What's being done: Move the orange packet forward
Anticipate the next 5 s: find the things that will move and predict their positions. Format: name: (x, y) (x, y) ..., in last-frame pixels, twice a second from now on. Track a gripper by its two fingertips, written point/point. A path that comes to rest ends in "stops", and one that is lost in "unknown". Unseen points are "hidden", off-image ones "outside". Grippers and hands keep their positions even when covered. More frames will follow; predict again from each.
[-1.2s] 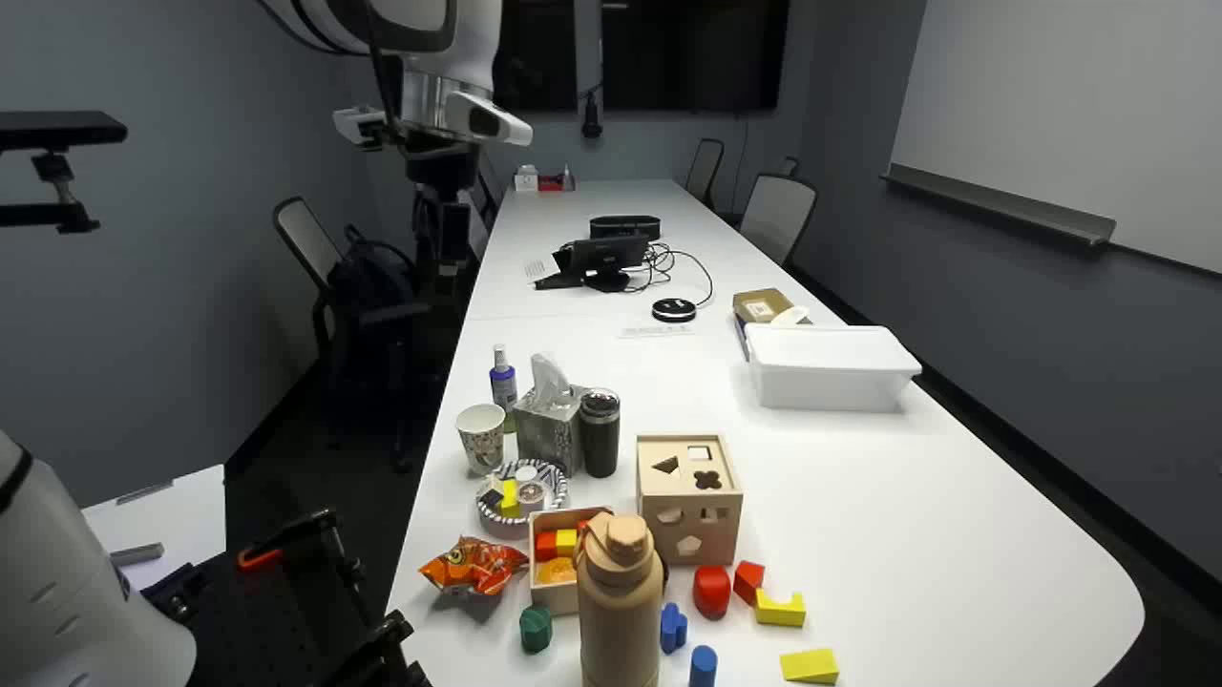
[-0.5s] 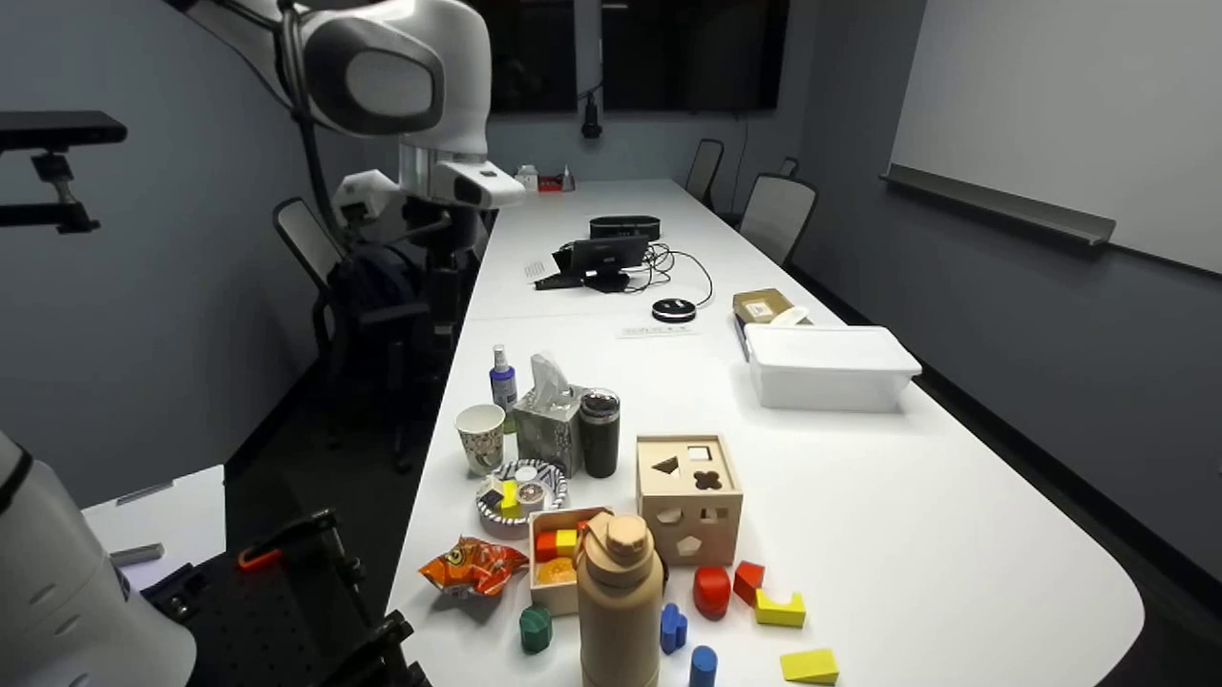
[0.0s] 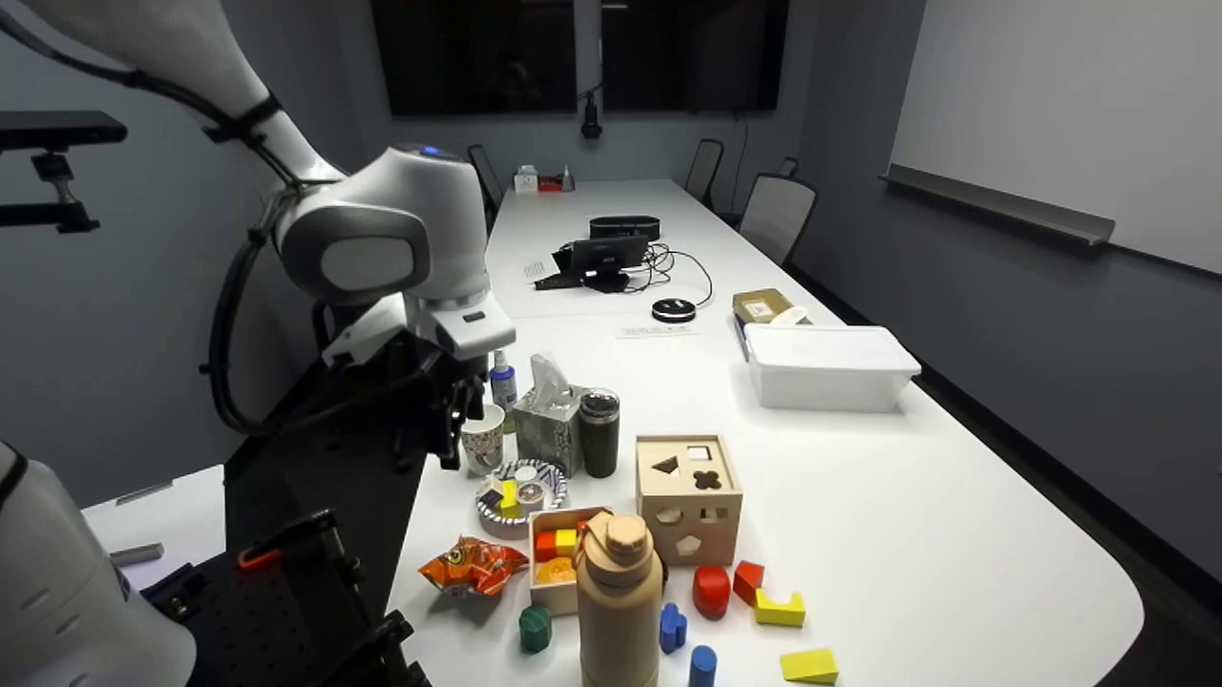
orange snack packet: (474, 567) (474, 567) (477, 572) (484, 573) (483, 540) (525, 466) (592, 390) (662, 371) (686, 397) (685, 401) (668, 412)
gripper: (456, 466)/(477, 420) (454, 560)/(487, 513) (453, 589)/(487, 545) (467, 589)/(488, 562) (471, 559)/(475, 554) (484, 495)/(484, 495) (581, 402)/(581, 402) (667, 375)/(667, 375) (676, 427)/(676, 427) (679, 415)/(679, 415) (661, 429)/(661, 429)

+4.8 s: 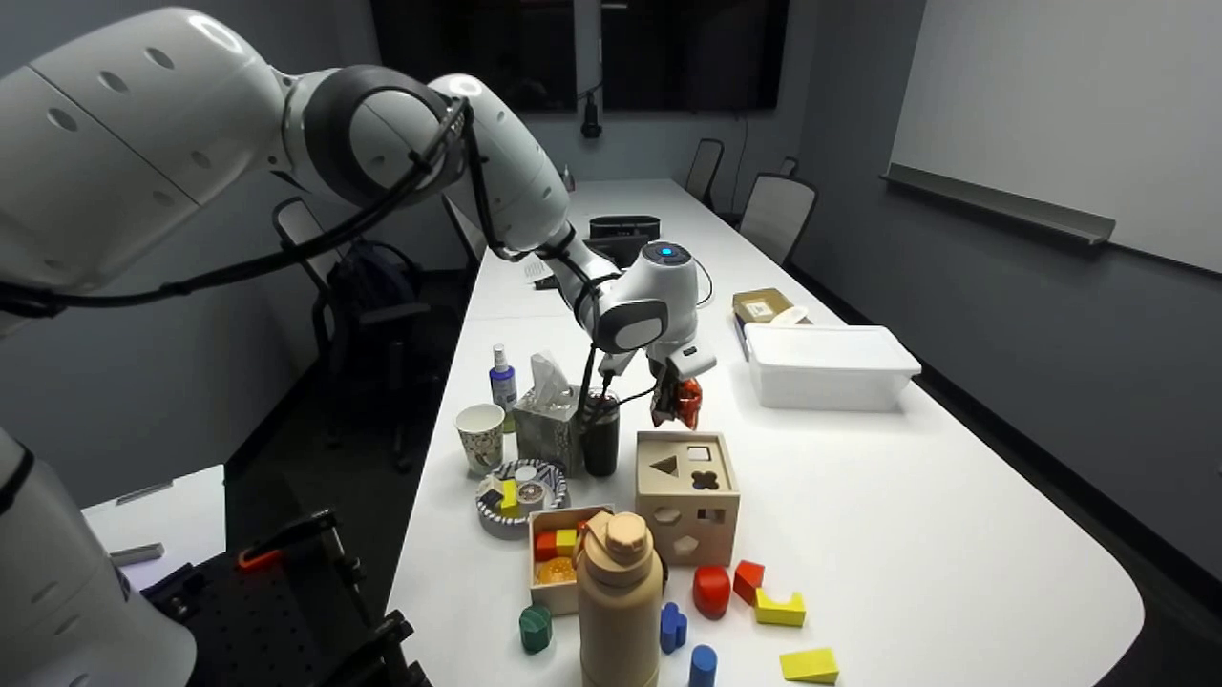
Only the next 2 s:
orange snack packet: (680, 403) (649, 426) (648, 438) stops
gripper: (675, 416)/(675, 416) (643, 447)/(643, 447) (655, 444)/(662, 430) (660, 424)/(673, 395) (635, 380)/(637, 352)

